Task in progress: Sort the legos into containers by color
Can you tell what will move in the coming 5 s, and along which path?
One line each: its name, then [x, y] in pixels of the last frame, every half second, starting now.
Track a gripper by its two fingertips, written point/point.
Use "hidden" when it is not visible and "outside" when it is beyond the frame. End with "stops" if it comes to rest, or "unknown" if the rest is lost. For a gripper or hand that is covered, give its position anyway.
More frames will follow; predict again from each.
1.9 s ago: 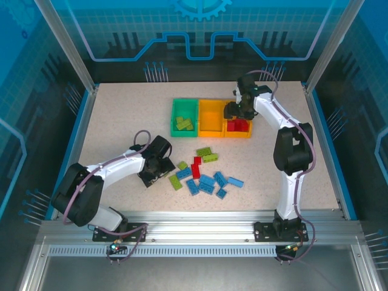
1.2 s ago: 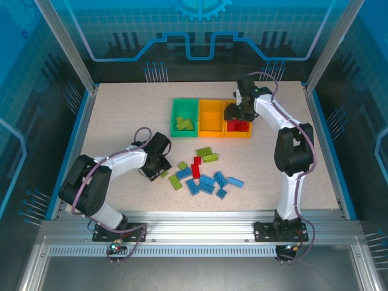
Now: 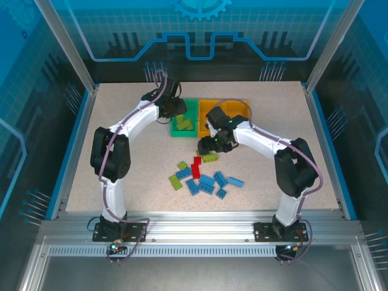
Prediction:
lime green lego brick: [179, 118] [181, 123] [182, 128] [182, 128] [182, 128] [182, 128] [182, 128] [183, 128] hidden hidden [184, 128]
lime green lego brick: [210, 158] [210, 158] [210, 158] hidden hidden hidden [183, 112] stops
robot's left gripper: [174, 112]/[182, 109] [172, 114]/[188, 110] [164, 117]/[183, 111] [157, 128]/[177, 122] [151, 147]/[170, 141] [154, 156]/[173, 149] [153, 160]/[172, 153] [150, 163]/[169, 155] [148, 165]/[167, 158] stops
robot's right gripper: [203, 152]/[218, 149] [201, 157]/[217, 153] [204, 159]/[216, 156] [204, 154]/[216, 151] [183, 114]/[194, 113] [179, 114]/[193, 116] [189, 129]/[205, 130] [190, 160]/[205, 159] [191, 163]/[204, 161] [195, 162]/[203, 161] [197, 156]/[202, 155]

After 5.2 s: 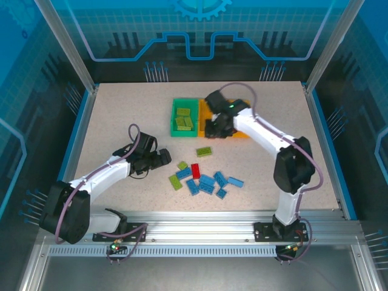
long red lego brick: [195, 171] [195, 171] [195, 171] [195, 171] [195, 171] [195, 171] [195, 171] [195, 171] [197, 170] [201, 168] [205, 166]
robot's right gripper: [209, 136]/[214, 136] [231, 111]/[236, 113] [227, 112]/[240, 117] [202, 161]/[216, 160] [192, 170]/[205, 168] [198, 170]/[208, 169] [202, 168]/[212, 166] [197, 170]/[207, 169] [202, 166]/[212, 165] [202, 166]/[214, 165] [201, 167]/[211, 166]

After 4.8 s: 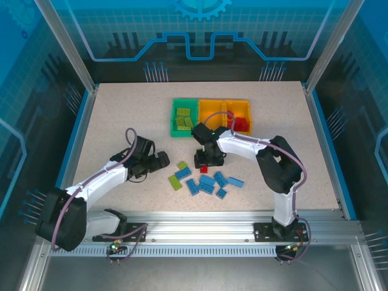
long red lego brick: [203, 166] [207, 165] hidden hidden hidden [239, 113] stops
long blue lego brick: [235, 182] [235, 182] [235, 182] [235, 182] [235, 182] [235, 182] [235, 182] hidden hidden hidden [206, 123]
robot's left gripper: [146, 169]/[165, 161] [146, 169]/[165, 161] [146, 169]/[165, 161] [154, 169]/[174, 164] [155, 168]/[174, 163] [155, 167]/[174, 163] [155, 167]/[175, 163] [155, 166]/[175, 162] [155, 166]/[175, 162] [158, 162]/[178, 159] [168, 155]/[189, 153]
robot's right gripper: [200, 166]/[213, 165] [203, 166]/[209, 166] [228, 123]/[234, 124] [231, 111]/[243, 115] [228, 148]/[244, 143] [232, 182]/[241, 167] [232, 190]/[238, 176] [235, 184]/[237, 179] [234, 154]/[237, 150] [210, 123]/[213, 123] [209, 118]/[215, 118]

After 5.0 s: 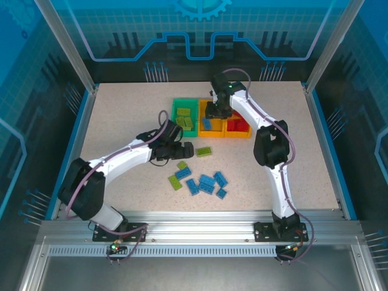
lime green lego brick: [204, 152] [204, 152] [204, 152] [204, 152] [203, 151] hidden hidden hidden hidden [188, 124] [188, 124]
long blue lego brick: [220, 179] [220, 179] [220, 179] [220, 179] [220, 179] [220, 179] [220, 179] [220, 179] [220, 179] [220, 175] [219, 153]
robot's left gripper: [169, 155]/[189, 153] [187, 151]/[208, 152] [191, 153]/[212, 152] [193, 153]/[213, 152] [194, 153]/[210, 152] [196, 152]/[208, 152] [184, 131]/[197, 131] [176, 115]/[188, 115] [175, 119]/[194, 118] [164, 122]/[185, 120] [157, 148]/[178, 146]
robot's right gripper: [209, 118]/[215, 118] [213, 120]/[227, 122] [222, 116]/[237, 119] [227, 118]/[242, 121] [228, 118]/[243, 121] [228, 118]/[243, 121] [224, 133]/[239, 134] [220, 170]/[233, 167] [217, 180]/[227, 177] [221, 179]/[224, 178] [220, 124]/[223, 124]

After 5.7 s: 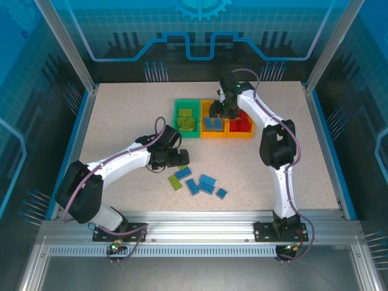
small lime green lego brick: [182, 165] [182, 165] [182, 165] [182, 165] [182, 164] [179, 162] [178, 161] [179, 156] [180, 150] [180, 143] hidden
robot's left gripper: [163, 164]/[184, 161] [166, 166]/[186, 165] [165, 165]/[183, 163] [164, 166]/[180, 165] [164, 166]/[180, 164] [161, 163]/[177, 160] [166, 162]/[182, 158] [171, 161]/[182, 158] [173, 160]/[180, 158] [175, 149]/[182, 148] [180, 112]/[188, 110]

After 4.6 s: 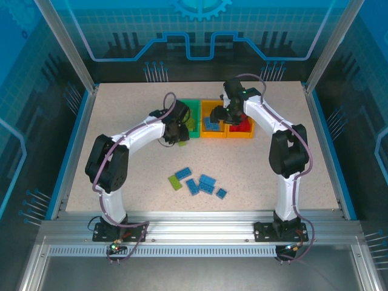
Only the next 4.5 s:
small lime green lego brick: [181, 142] hidden hidden [192, 110] stops
robot's left gripper: [177, 140]/[184, 138] [179, 113]/[187, 111] [171, 119]/[191, 116] [164, 131]/[184, 128] [160, 143]/[179, 139] [156, 151]/[175, 146] [155, 161]/[176, 157] [160, 171]/[181, 167] [161, 175]/[181, 170] [150, 184]/[170, 176]
robot's right gripper: [213, 122]/[225, 123] [211, 130]/[224, 129] [210, 174]/[222, 166] [216, 198]/[229, 188] [218, 201]/[228, 192] [221, 193]/[225, 190] [222, 132]/[227, 132] [213, 121]/[219, 122] [207, 120]/[218, 122] [192, 155]/[201, 152]

